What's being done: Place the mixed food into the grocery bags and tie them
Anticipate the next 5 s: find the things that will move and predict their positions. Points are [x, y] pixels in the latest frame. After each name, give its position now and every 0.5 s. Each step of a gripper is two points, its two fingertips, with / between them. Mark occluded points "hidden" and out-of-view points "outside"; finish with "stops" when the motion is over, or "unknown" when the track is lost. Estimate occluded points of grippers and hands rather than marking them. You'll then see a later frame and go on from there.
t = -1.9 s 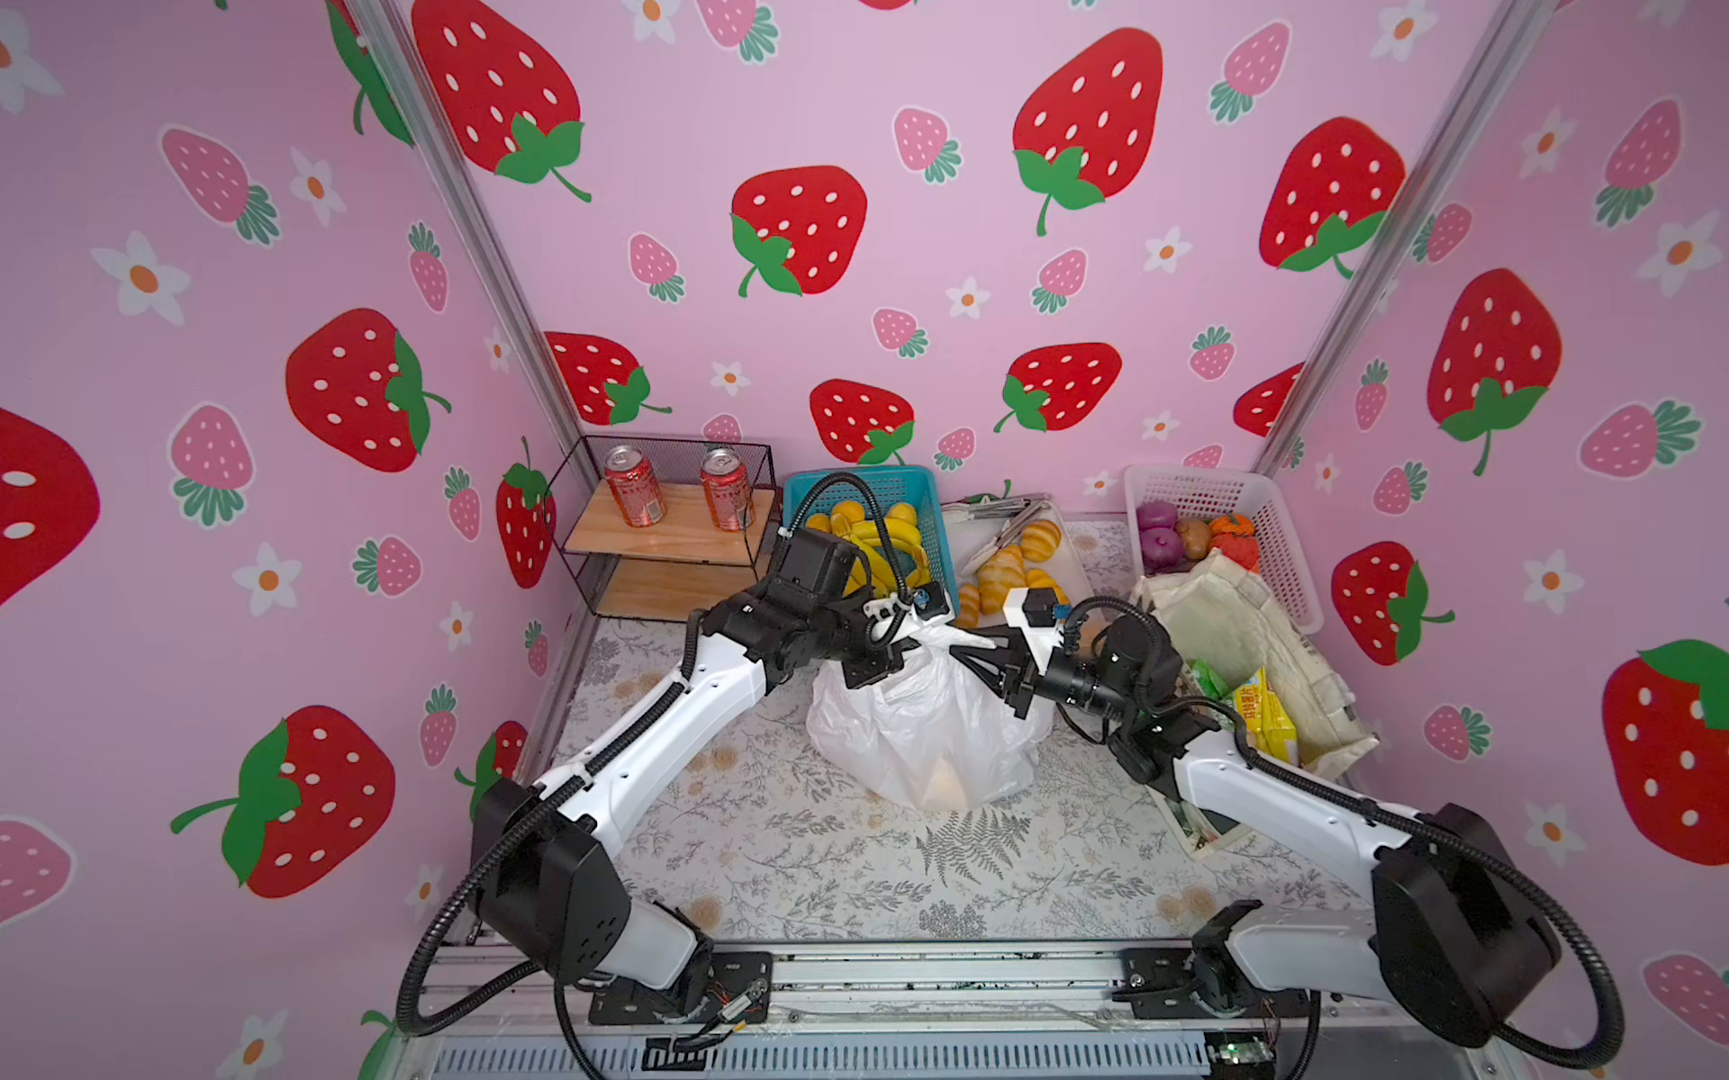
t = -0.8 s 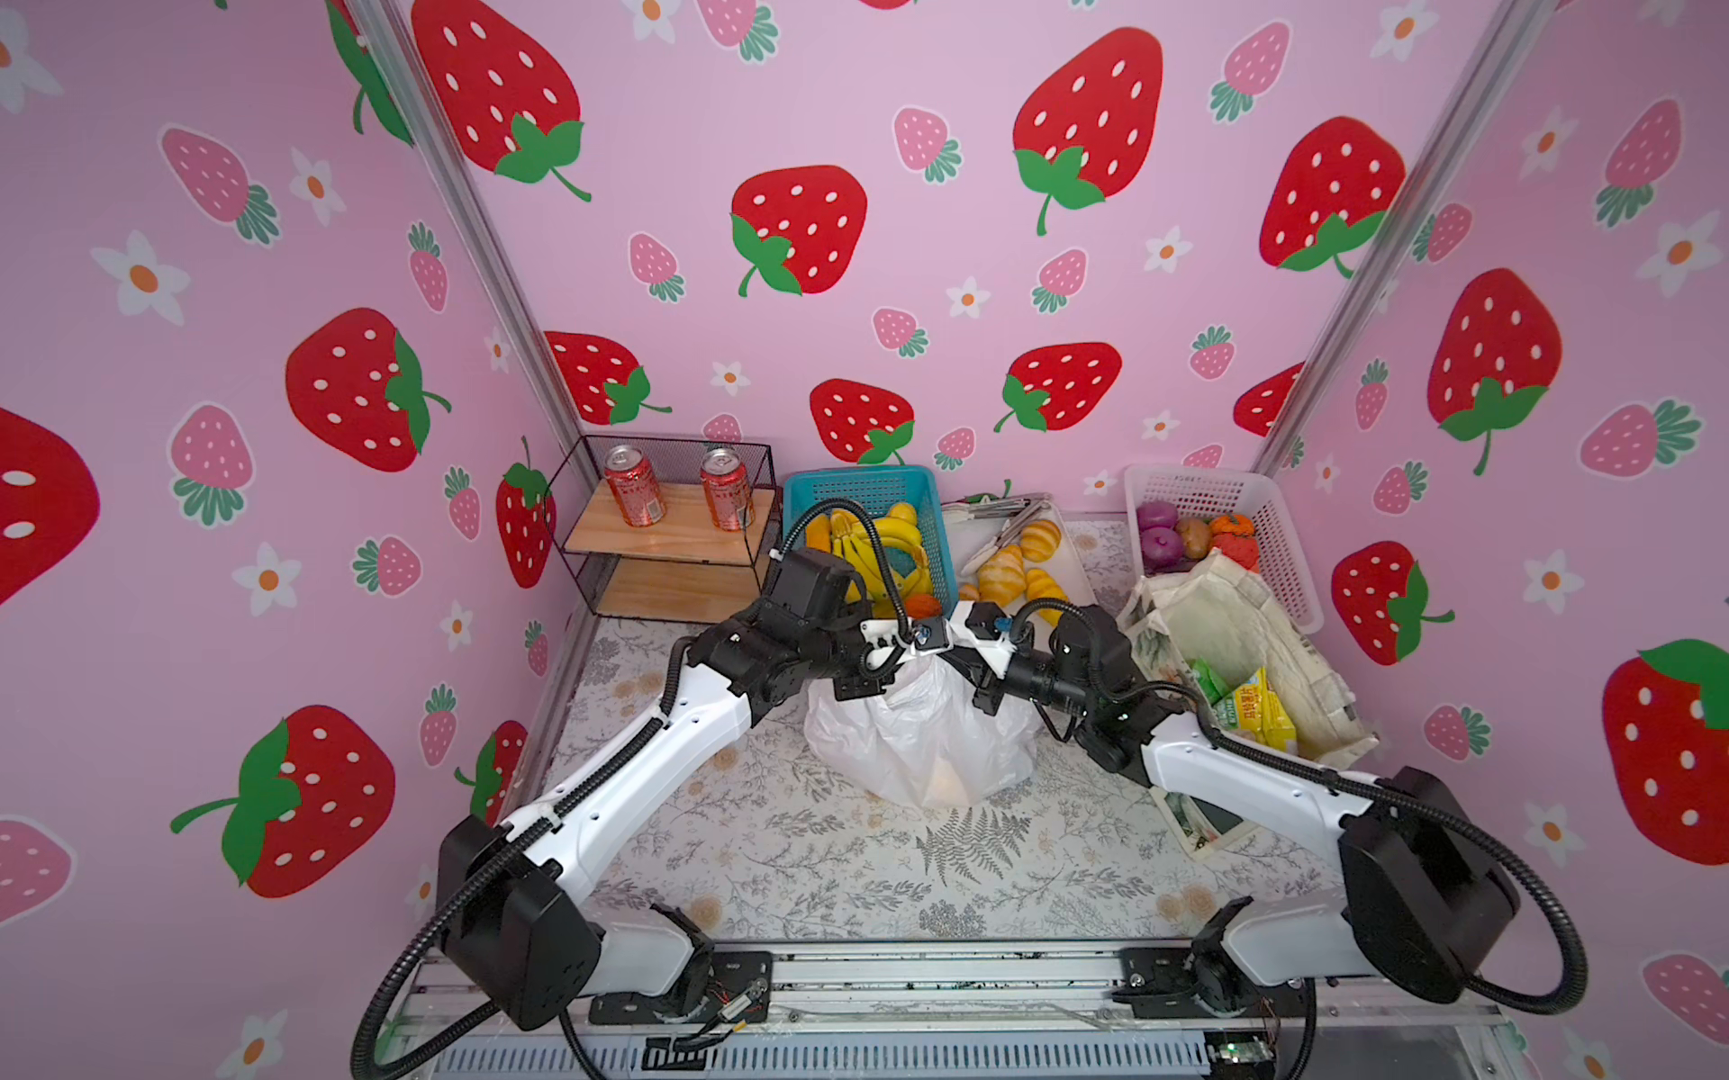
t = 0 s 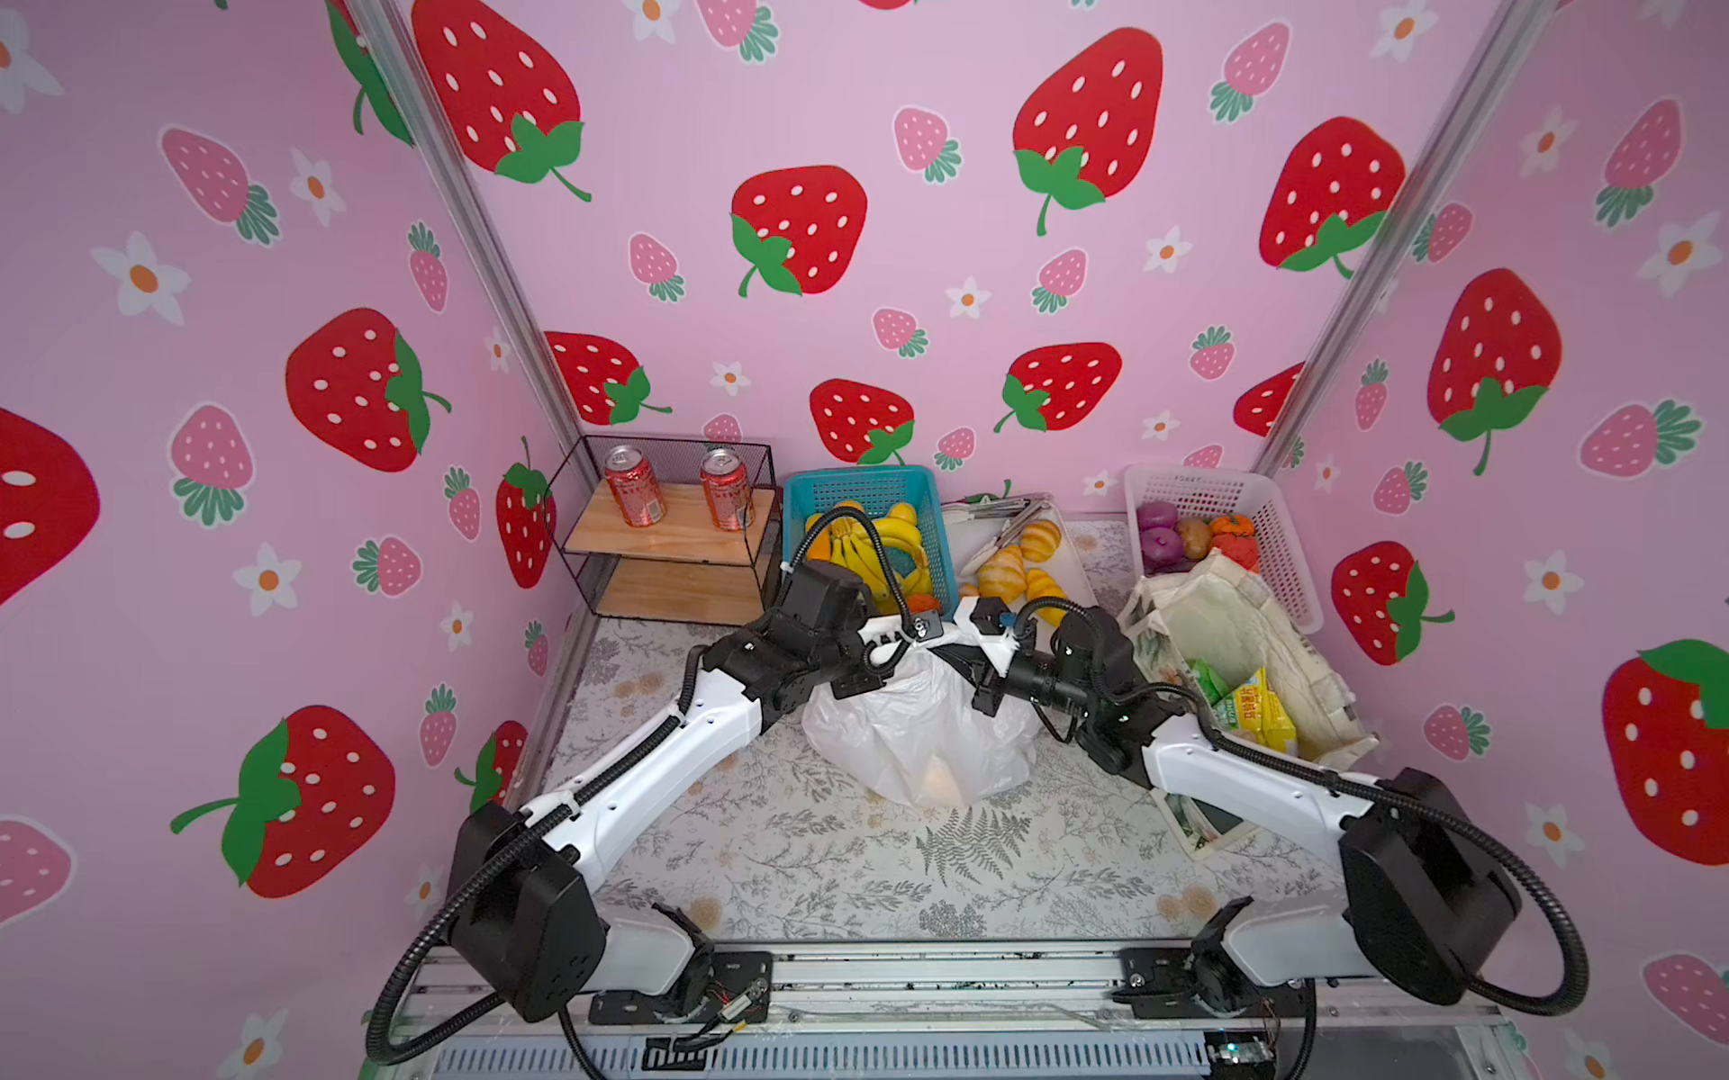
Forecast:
robot's left gripper: [884, 625]/[892, 656] [883, 629]/[884, 630] [892, 645]/[893, 646] [898, 650]/[899, 651] [912, 671]/[913, 671] [920, 674]/[922, 674] [941, 661]/[942, 661] [993, 672]/[994, 672] [957, 675]/[989, 686] [891, 660]/[914, 666] [963, 703]/[972, 706]

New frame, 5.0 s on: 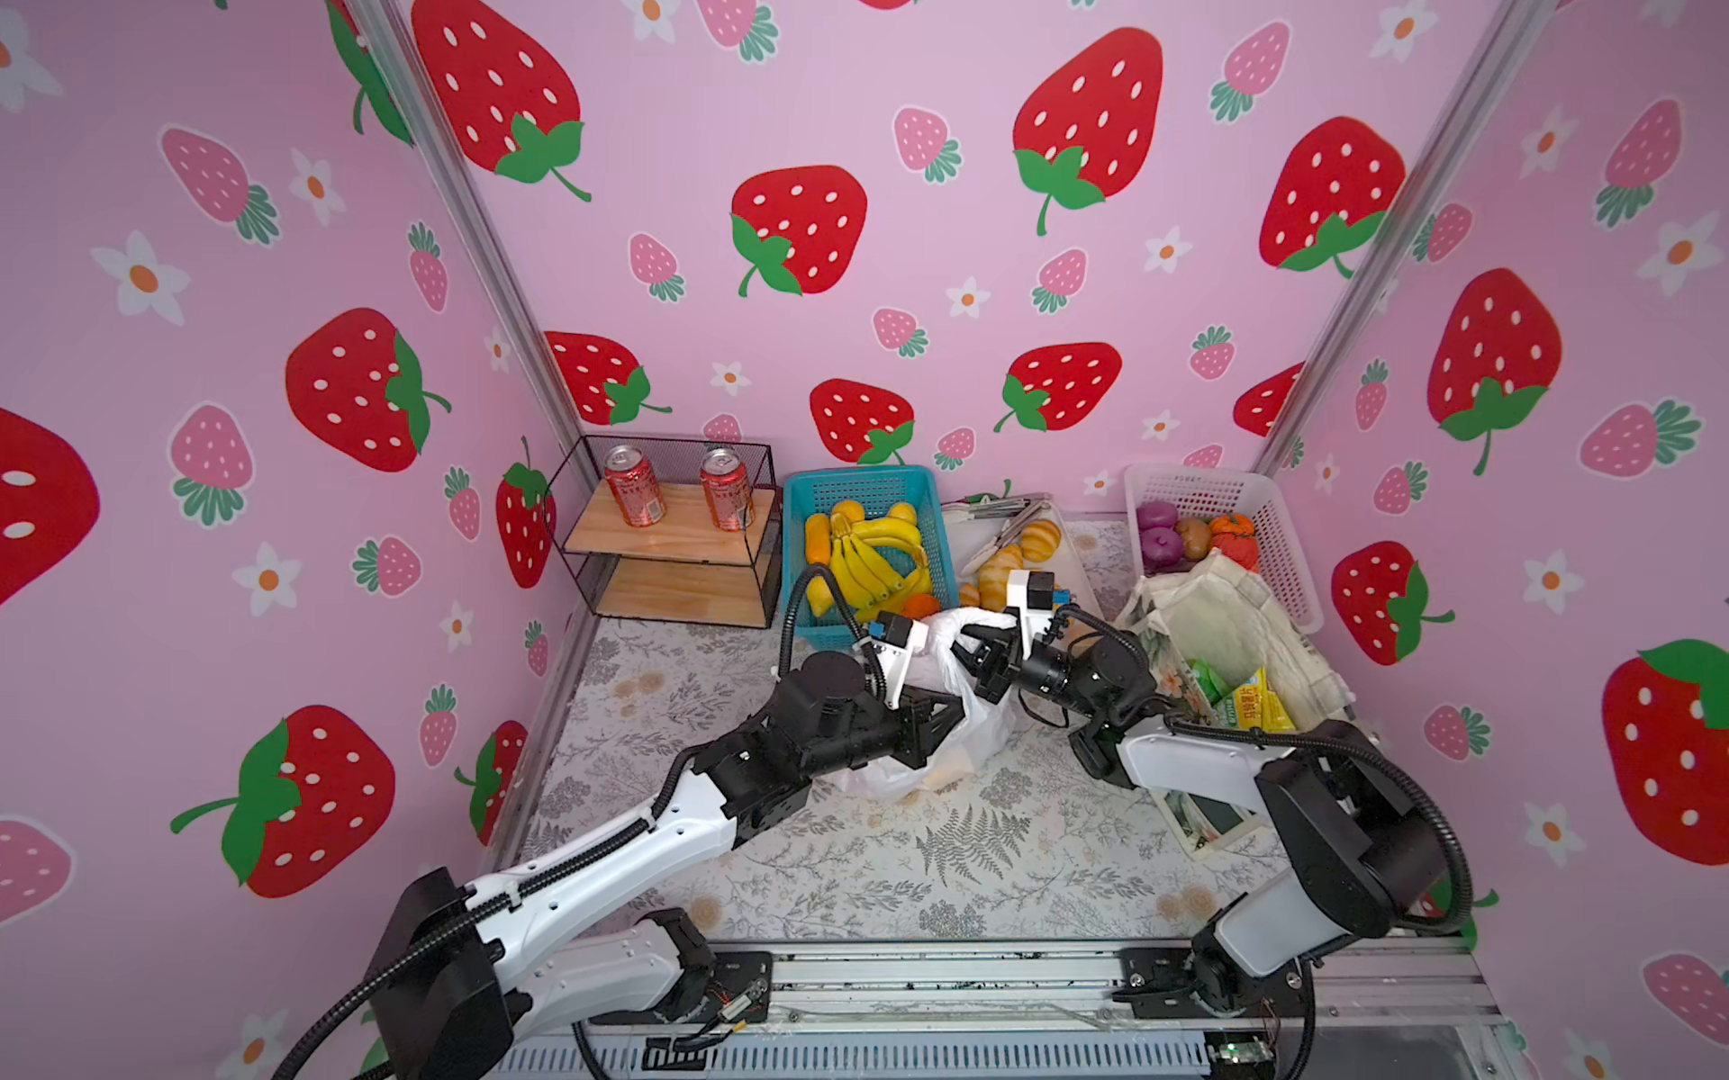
robot's left gripper: [960, 702]/[969, 706] [946, 699]/[974, 715] [873, 676]/[897, 683] [899, 693]/[924, 703] [886, 666]/[919, 690] [890, 649]/[918, 672] [895, 651]/[910, 665] [905, 658]/[906, 659] [897, 663]/[898, 664] stops

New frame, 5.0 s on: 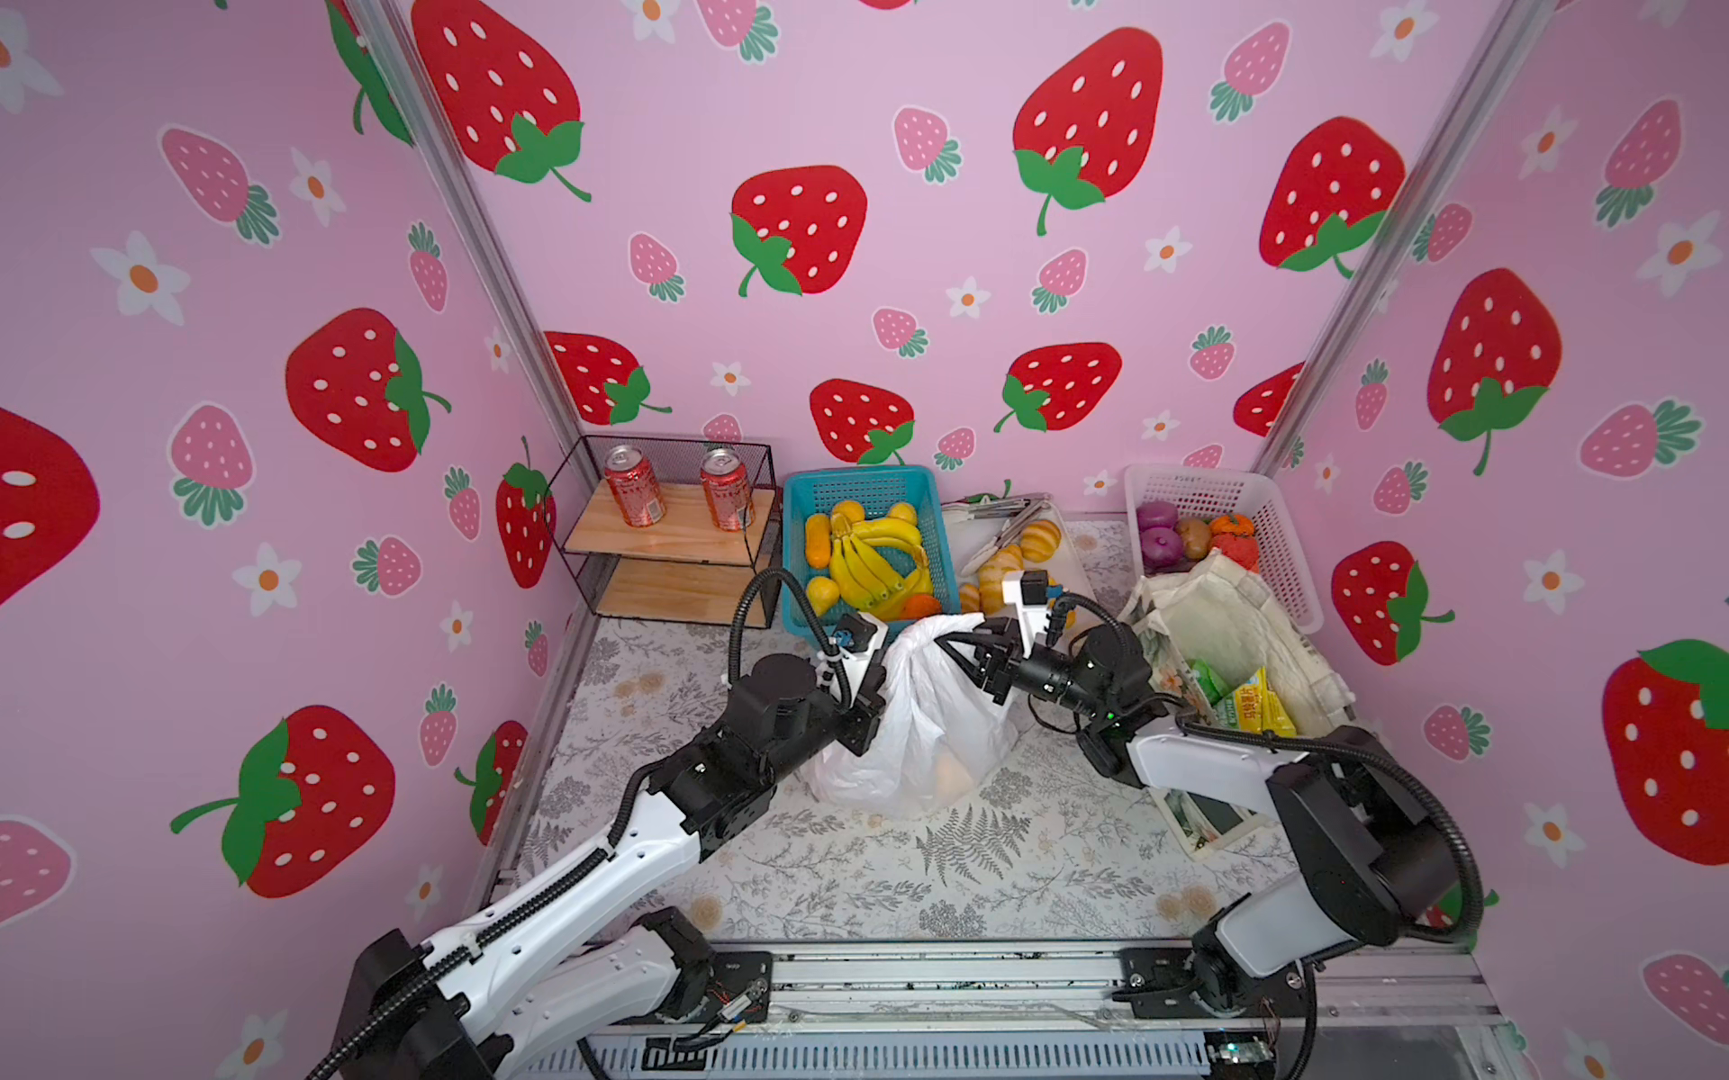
robot's left gripper: [887, 668]/[888, 669] [894, 673]/[895, 673] [895, 674]/[896, 674] [895, 674]/[896, 675] [889, 670]/[890, 670] [869, 664]/[869, 665] [825, 662]/[826, 663] [776, 699]/[777, 699] [773, 695]/[774, 695] [754, 694]/[780, 688] [730, 676]/[785, 662]
robot's right gripper: [938, 634]/[943, 625] [984, 647]/[1000, 628] [974, 632]/[986, 614] [973, 625]/[979, 615] [984, 621]/[984, 621] [997, 625]/[998, 625] [1015, 624]/[1015, 624] [1043, 670]/[1043, 670] [1042, 675]/[1042, 675] [1027, 681]/[1049, 673] [910, 681]/[949, 627]

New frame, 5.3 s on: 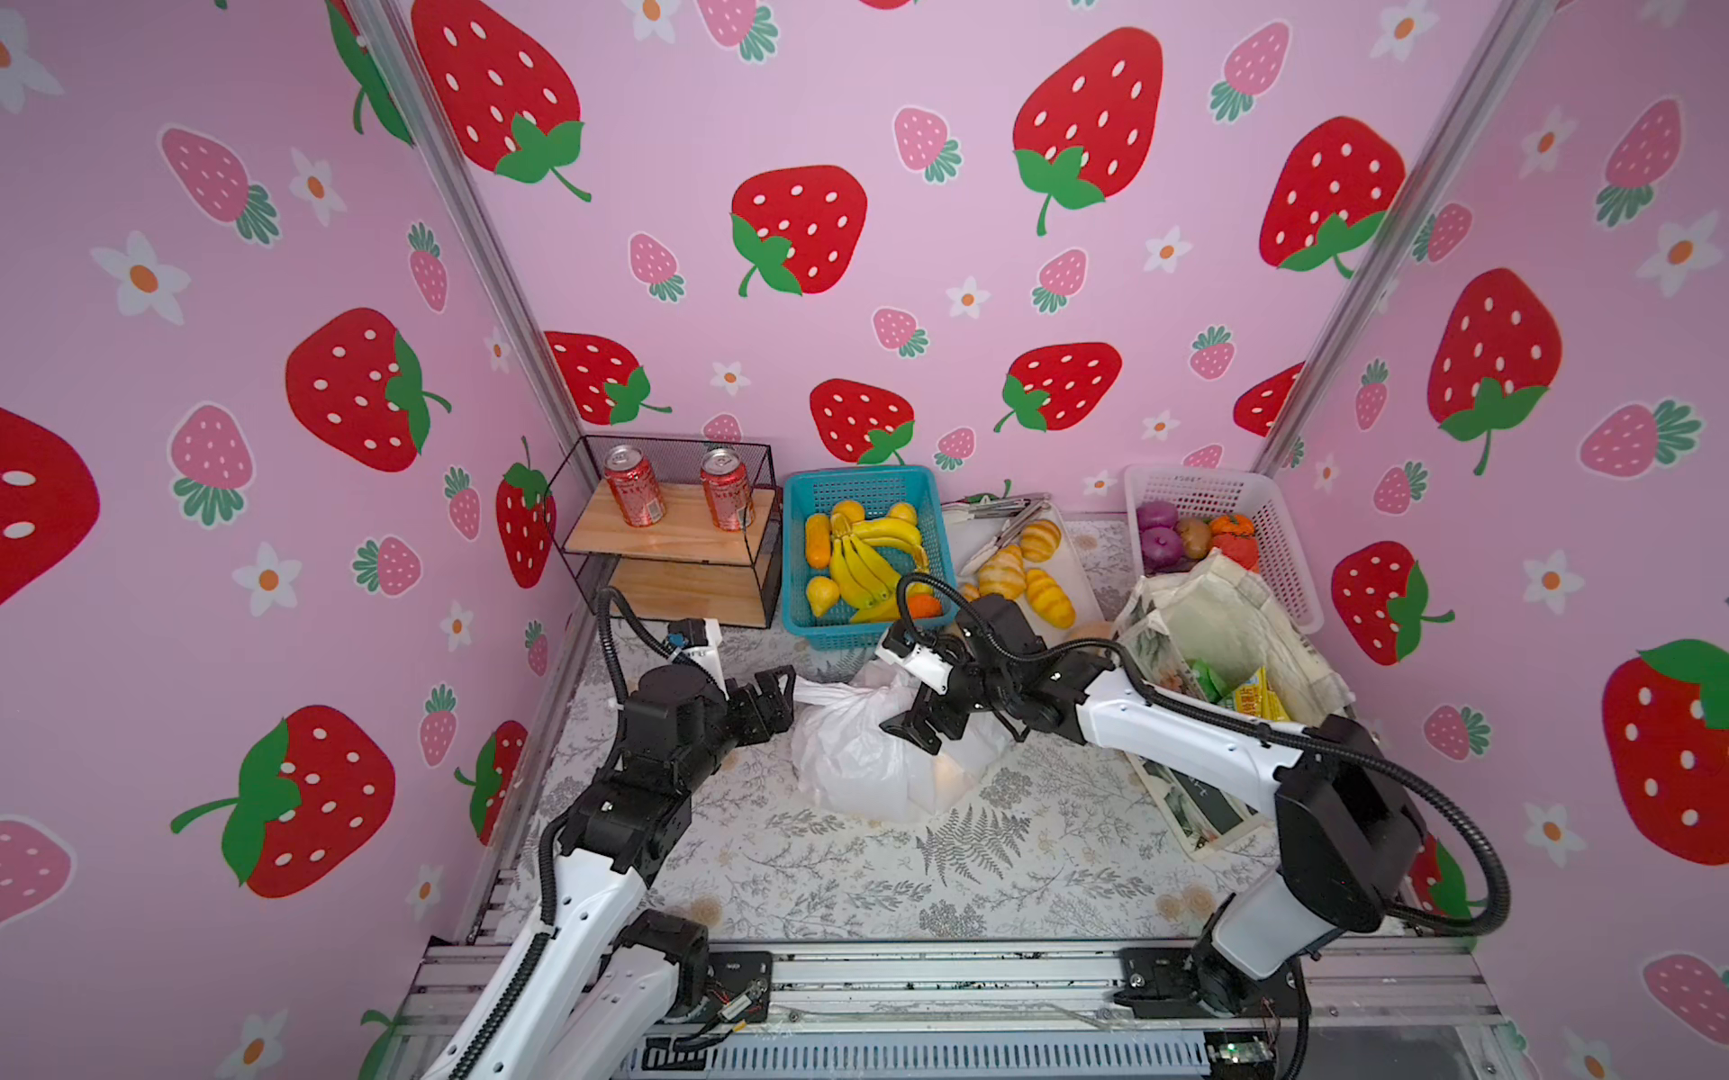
white plastic bag: [894, 742] [897, 737] [933, 659] [1076, 507] [1107, 527] [1047, 551] [967, 611] [886, 736] [878, 768] [876, 772] [864, 770]
robot's left gripper: [736, 683]/[790, 670] [743, 686]/[797, 674] [740, 670]/[790, 656] [847, 675]/[894, 674] [1012, 663]/[1055, 693] [1032, 662]/[1075, 698] [784, 648]/[840, 642] [727, 664]/[788, 667] [836, 669]/[877, 725] [885, 710]/[896, 755] [884, 744]/[885, 746]
robot's right gripper: [878, 715]/[905, 661] [896, 720]/[903, 705] [950, 643]/[950, 642] [1157, 487]/[1158, 487] [1276, 509]/[1278, 509] [1213, 522]/[1214, 522] [996, 571]/[996, 571] [885, 695]/[897, 681] [1011, 617]/[1061, 586] [1122, 642]/[1202, 634] [1139, 672]/[1170, 671]

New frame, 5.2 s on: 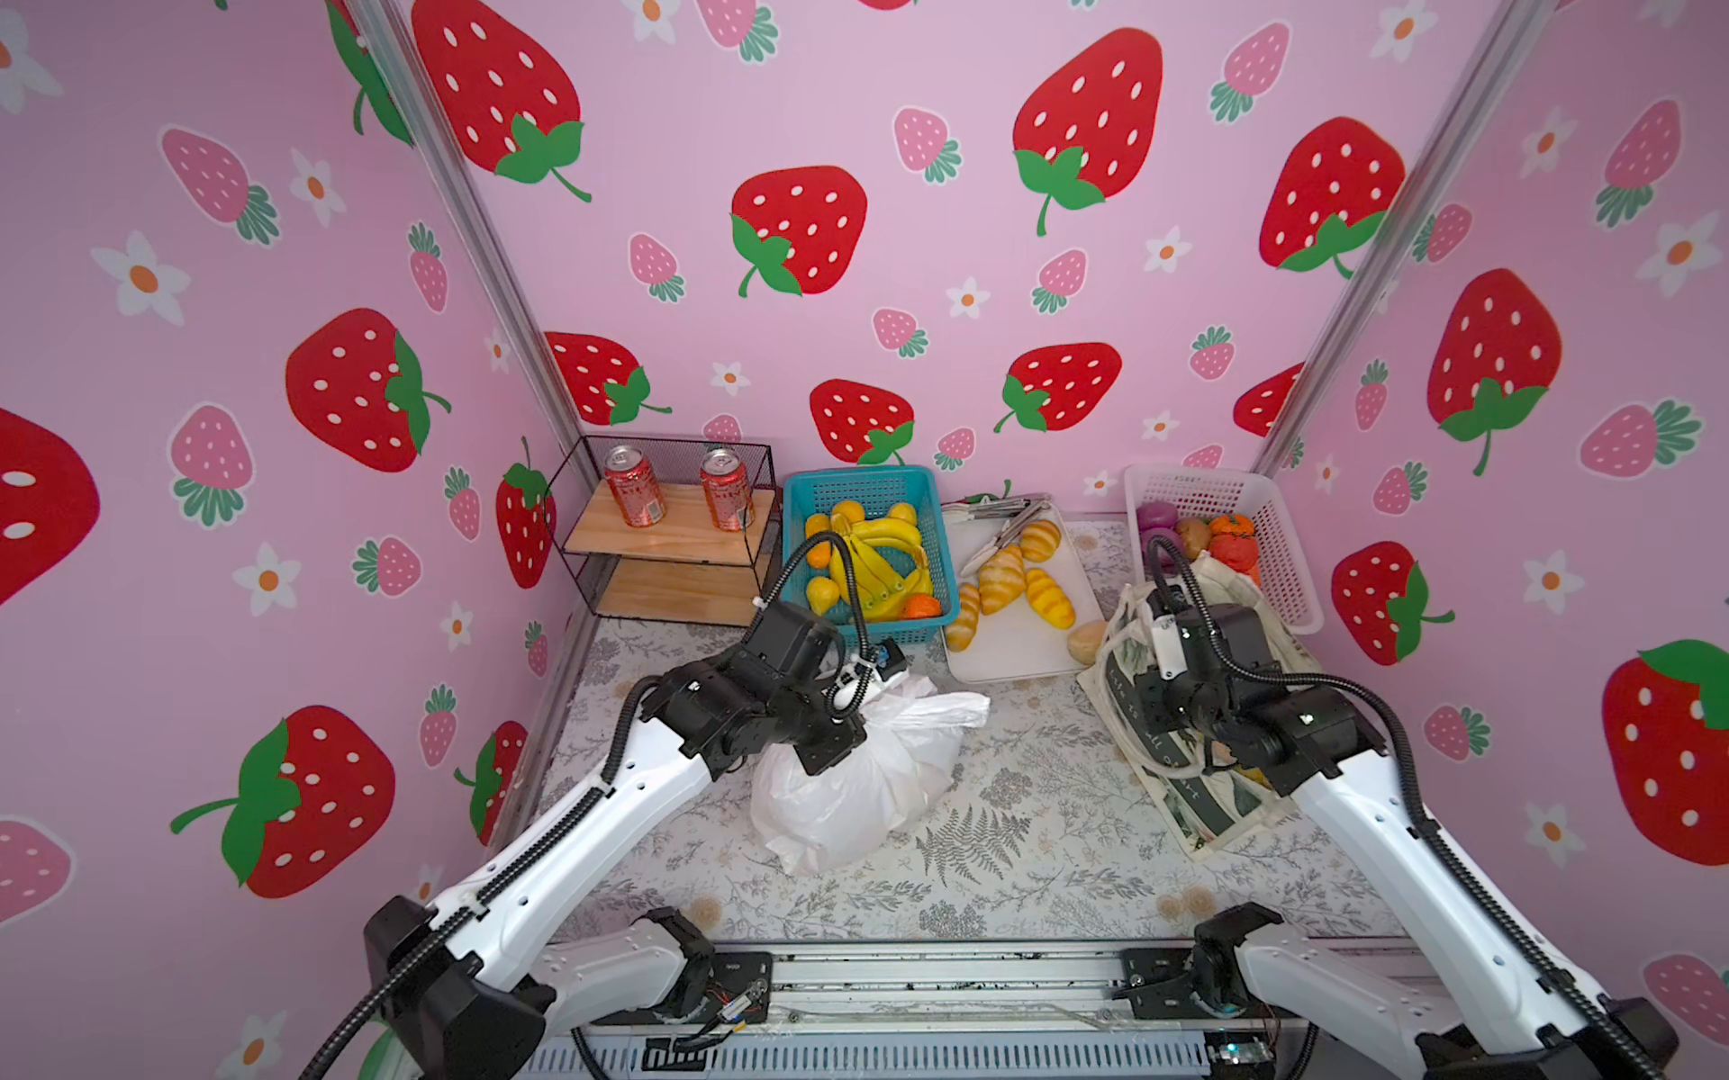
white plastic bag: [859, 769] [778, 707] [728, 651] [735, 613] [916, 605] [950, 647] [975, 686] [983, 697] [986, 688] [984, 698] [983, 710]
cream canvas tote bag: [1213, 713] [1148, 742] [1006, 745] [967, 740] [973, 748] [983, 752] stops
yellow snack packet: hidden [1181, 767] [1025, 769] [983, 756] [991, 761] hidden hidden hidden hidden hidden hidden
robot's left gripper: [859, 721]/[860, 723] [765, 660]/[767, 662] [700, 595]/[703, 595] [709, 551]/[712, 551] [891, 531]/[893, 531] [980, 593]/[982, 593] [967, 678]/[969, 679] [988, 703]/[1000, 712] [948, 629]/[1001, 672] [963, 622]/[1012, 653] [966, 662]/[1007, 689]
robot's right gripper: [1140, 675]/[1145, 674] [1064, 680]/[1064, 680] [903, 703]/[905, 702] [905, 642]/[935, 625] [1002, 676]/[1038, 662] [1043, 672]/[1044, 672] [1051, 665]/[1051, 665] stops

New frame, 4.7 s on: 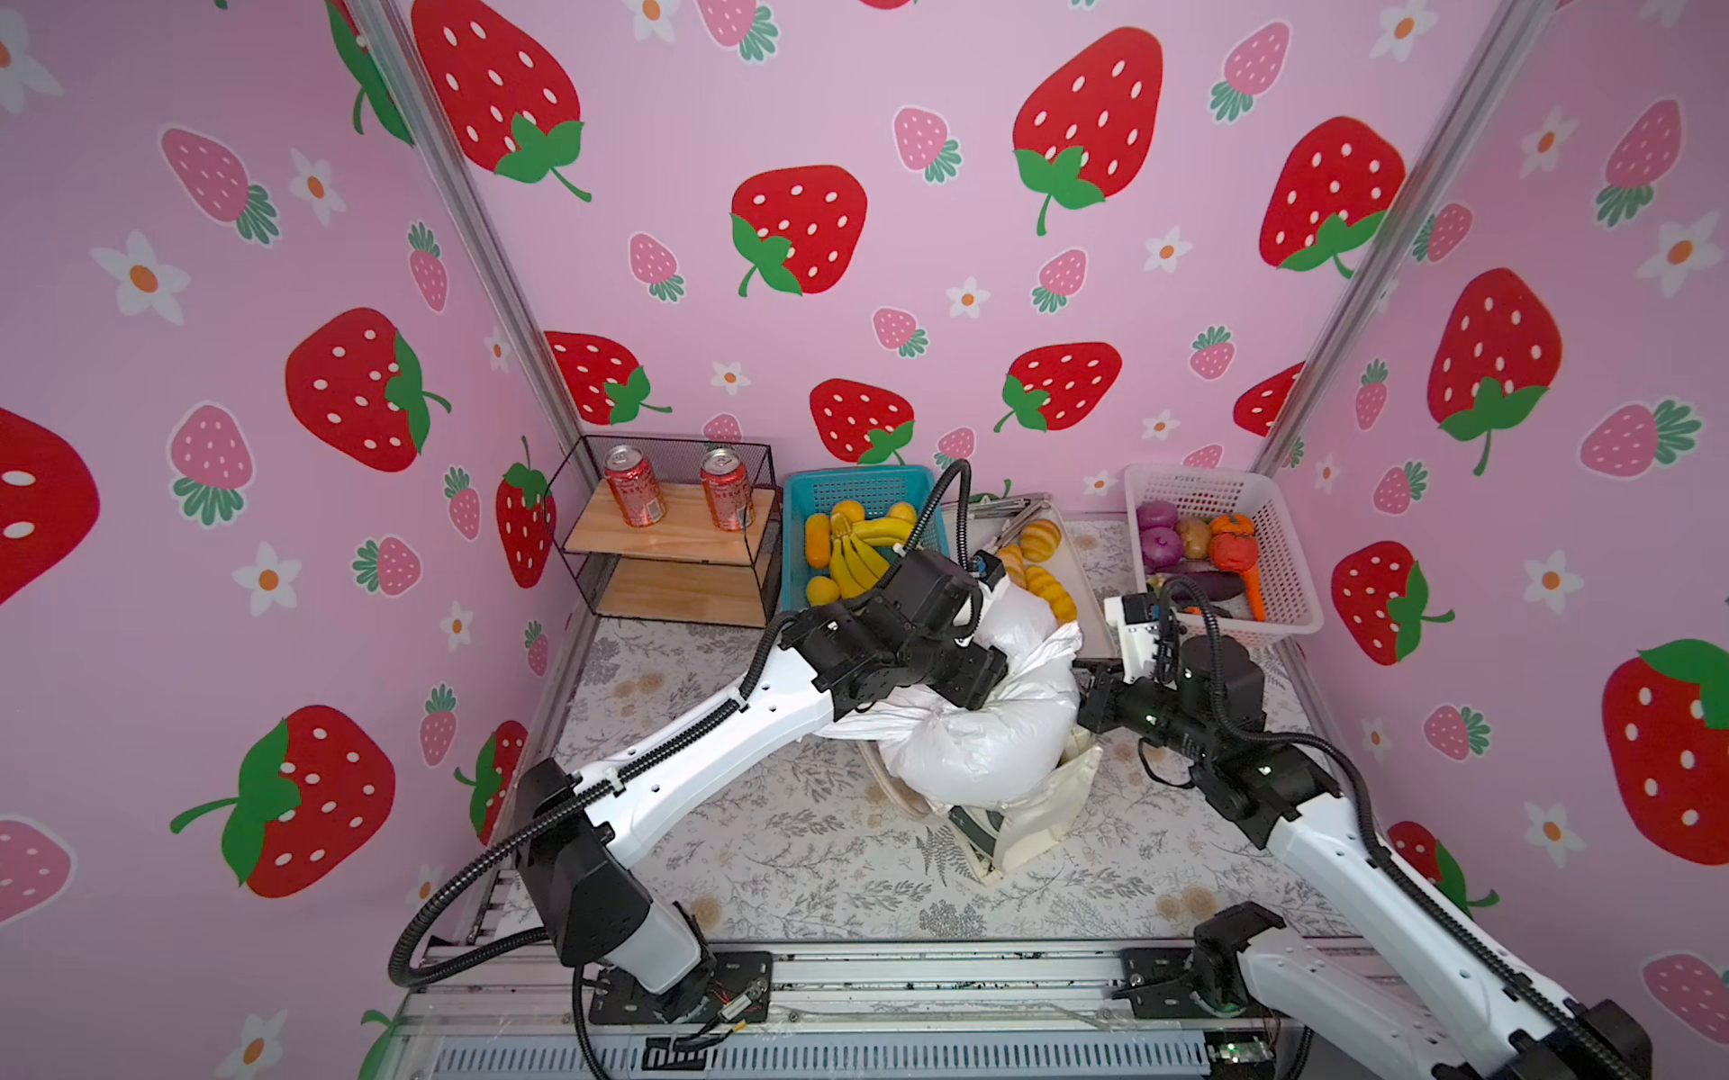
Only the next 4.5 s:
robot's left gripper: [961, 647]/[1005, 675] [966, 670]/[1007, 699] [954, 636]/[1006, 679] [975, 635]/[1014, 660] [983, 666]/[1023, 692] [935, 655]/[985, 698] [952, 708]/[986, 748] [983, 702]/[1013, 737] [947, 665]/[992, 708] [952, 706]/[971, 725]

